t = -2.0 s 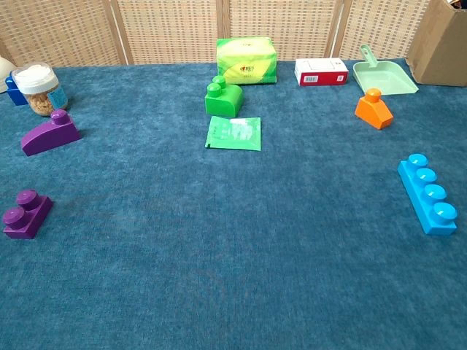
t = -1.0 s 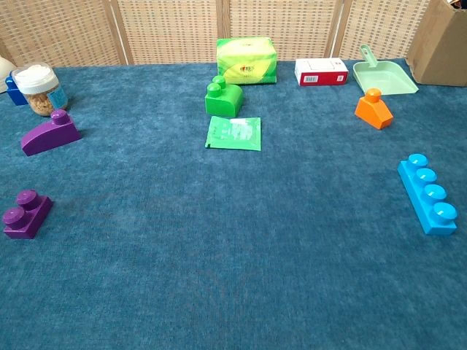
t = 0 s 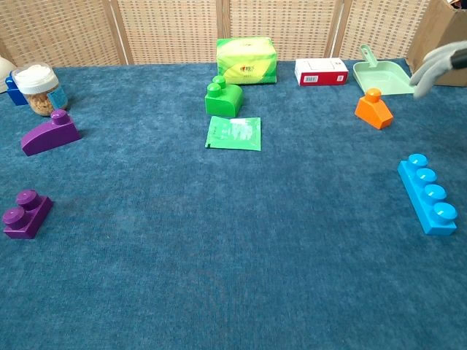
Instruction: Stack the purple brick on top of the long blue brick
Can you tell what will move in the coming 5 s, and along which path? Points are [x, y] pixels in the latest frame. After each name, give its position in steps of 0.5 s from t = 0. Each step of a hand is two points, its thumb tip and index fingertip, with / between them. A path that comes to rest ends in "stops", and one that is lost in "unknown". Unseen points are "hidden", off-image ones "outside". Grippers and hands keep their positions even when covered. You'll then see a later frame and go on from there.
long blue brick: [428, 195] [428, 195] [428, 195] [428, 195] [428, 195] [428, 195] [431, 195] [428, 193] [408, 184] [363, 168] [299, 162]
right robot hand: [466, 131]/[417, 96] [450, 169]/[394, 132] [442, 178]/[385, 147] [454, 185]/[394, 155] [462, 195]/[402, 167] [457, 203]/[402, 178] [452, 207]/[412, 188] [447, 206]/[414, 188] [432, 192]/[393, 174] [387, 174]/[348, 157] [320, 167]/[284, 152]

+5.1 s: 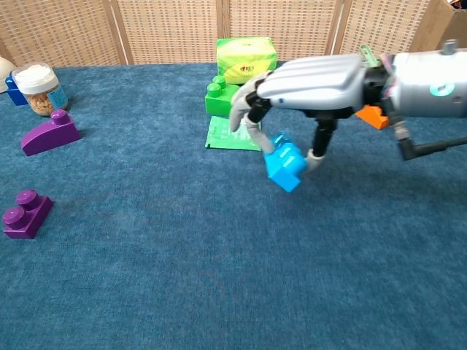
long blue brick: [285, 162] [250, 170] [220, 178] [204, 186] [196, 192] stops
left robot hand: outside outside outside outside outside outside outside outside outside [0, 193]/[21, 164] [0, 203]/[30, 177]
right robot hand: [306, 166]/[271, 151] [267, 175]/[236, 161] [235, 184]/[206, 171] [221, 193]/[183, 176] [225, 189]/[173, 165] [278, 132]/[232, 101] [361, 69]/[339, 36] outside outside outside outside

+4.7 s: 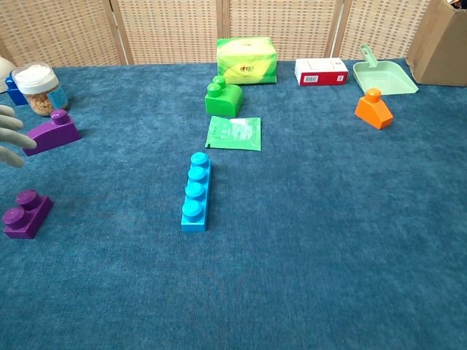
purple two-stud brick: [27, 214] [27, 214] [27, 214] [27, 215] [27, 214] [27, 209] [28, 197] [39, 181] [64, 171] [101, 169] [139, 176]
left robot hand: [0, 193]/[21, 164] [0, 209]/[35, 185] [0, 220]/[42, 201] [1, 224]/[38, 208] [4, 222]/[32, 208] [4, 215]/[28, 203] [3, 204]/[28, 191] [14, 189]/[39, 174] [42, 179]/[66, 162] [79, 173]/[103, 160] [121, 180]/[142, 168]

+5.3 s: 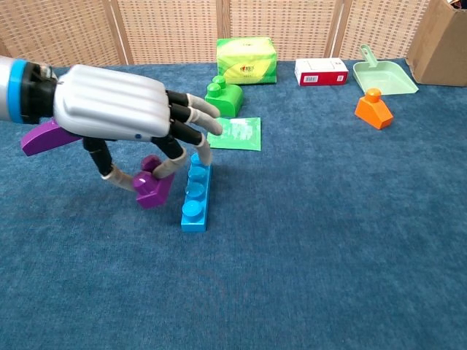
purple two-stud brick: [153, 182] [166, 186] [173, 187] [179, 188] [179, 193] [183, 195] [190, 196] stops
left robot hand: [136, 186]/[157, 174] [150, 189]/[169, 178] [157, 191]/[176, 180] [164, 192]/[182, 181] [164, 197]/[183, 187] [168, 198]/[189, 188] [168, 194]/[206, 185] [161, 175]/[210, 158] [146, 192]/[200, 145] [158, 193]/[216, 139] [176, 219]/[229, 159]

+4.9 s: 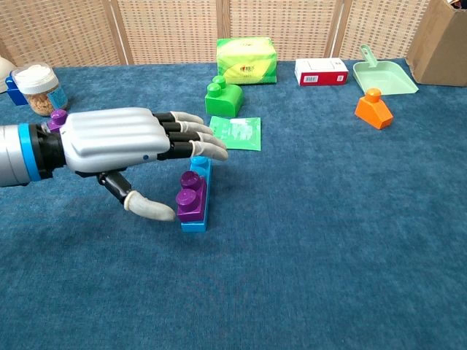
left robot hand: [174, 217]/[226, 157] [194, 230]/[244, 168] [209, 236]/[254, 175] [217, 241]/[261, 178] [218, 245]/[262, 182] [217, 246]/[260, 184] [223, 225]/[267, 160] [197, 166]/[245, 97] [74, 80]/[120, 21] outside outside

